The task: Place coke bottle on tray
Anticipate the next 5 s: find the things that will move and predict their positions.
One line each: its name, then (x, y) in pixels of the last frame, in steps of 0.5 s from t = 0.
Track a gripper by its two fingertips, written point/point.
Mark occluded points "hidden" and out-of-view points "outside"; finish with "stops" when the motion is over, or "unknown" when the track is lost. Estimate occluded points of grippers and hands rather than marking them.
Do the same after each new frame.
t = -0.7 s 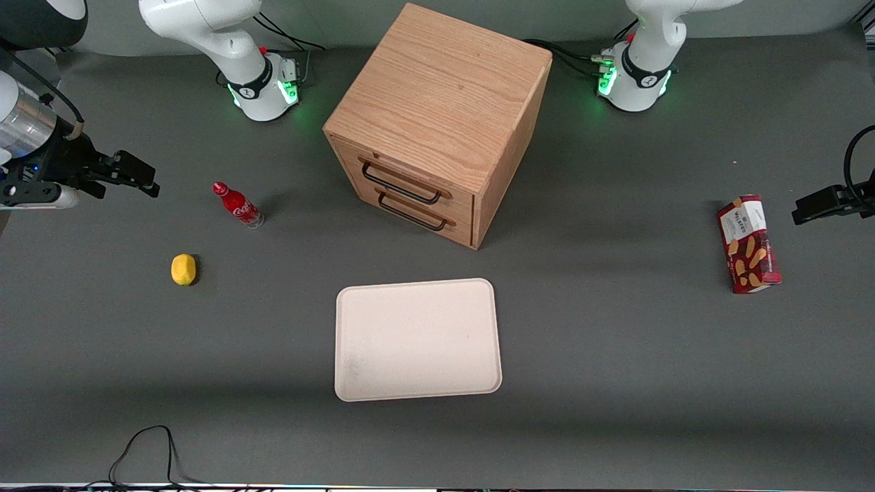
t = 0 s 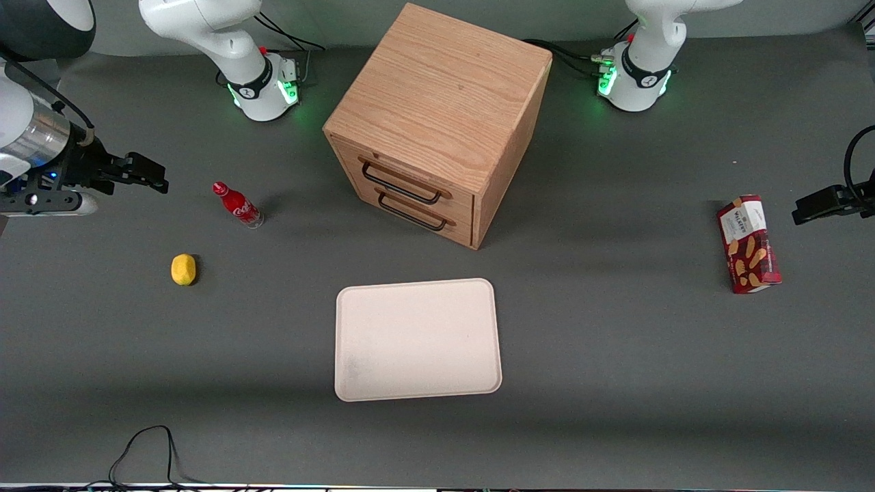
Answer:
red coke bottle: (239, 206) (239, 206) (239, 206) (239, 206) (239, 206) (240, 207) (234, 212) (219, 225) (224, 256) (261, 304) (318, 350)
gripper: (116, 190)/(166, 189) (161, 185)/(204, 183) (200, 187)/(238, 184) (209, 191)/(245, 188) (211, 192)/(244, 190) (223, 193)/(235, 192) (219, 197)/(231, 196) (194, 207)/(208, 206) (180, 227)/(197, 225) (240, 299)/(257, 295) (300, 342)/(315, 338)

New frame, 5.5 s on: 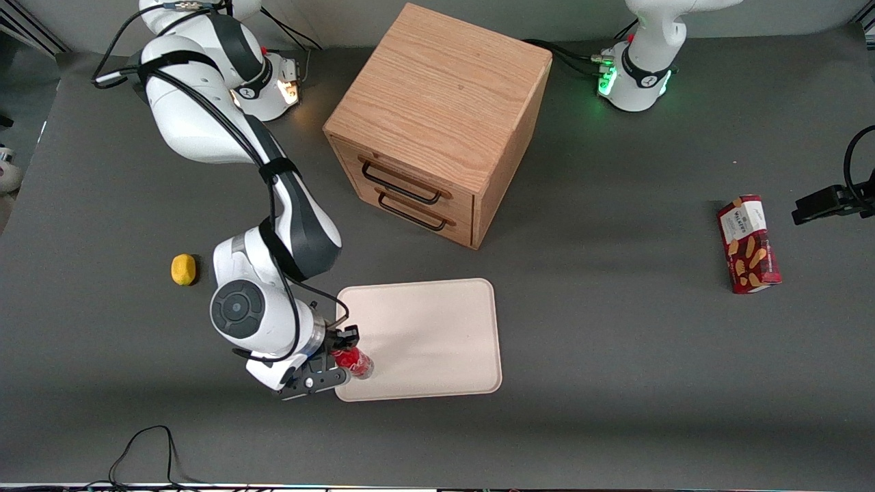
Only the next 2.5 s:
gripper: (333, 351)/(348, 347) (331, 355)/(350, 351) (319, 361)/(361, 352) (313, 358)/(355, 349) (208, 283)/(255, 281) (150, 201)/(196, 202)

